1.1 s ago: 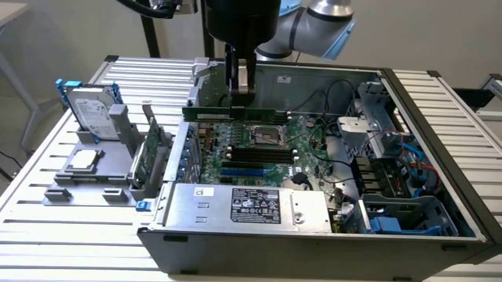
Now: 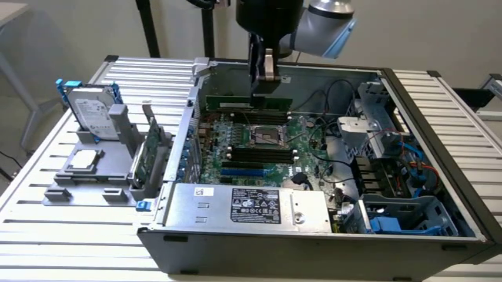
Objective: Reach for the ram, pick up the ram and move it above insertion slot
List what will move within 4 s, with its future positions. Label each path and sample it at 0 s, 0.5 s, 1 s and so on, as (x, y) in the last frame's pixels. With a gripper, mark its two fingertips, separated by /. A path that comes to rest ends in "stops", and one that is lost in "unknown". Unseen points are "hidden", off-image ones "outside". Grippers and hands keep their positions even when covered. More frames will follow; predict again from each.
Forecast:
green RAM stick: (249, 103) (253, 97) (255, 92) (258, 89) (261, 87) (264, 86) stops
gripper: (261, 104)/(262, 106) (265, 98)/(266, 99) (267, 92)/(268, 93) (269, 88)/(270, 90) (272, 87)/(272, 88) (274, 86)/(275, 87) (276, 85)/(277, 86) stops

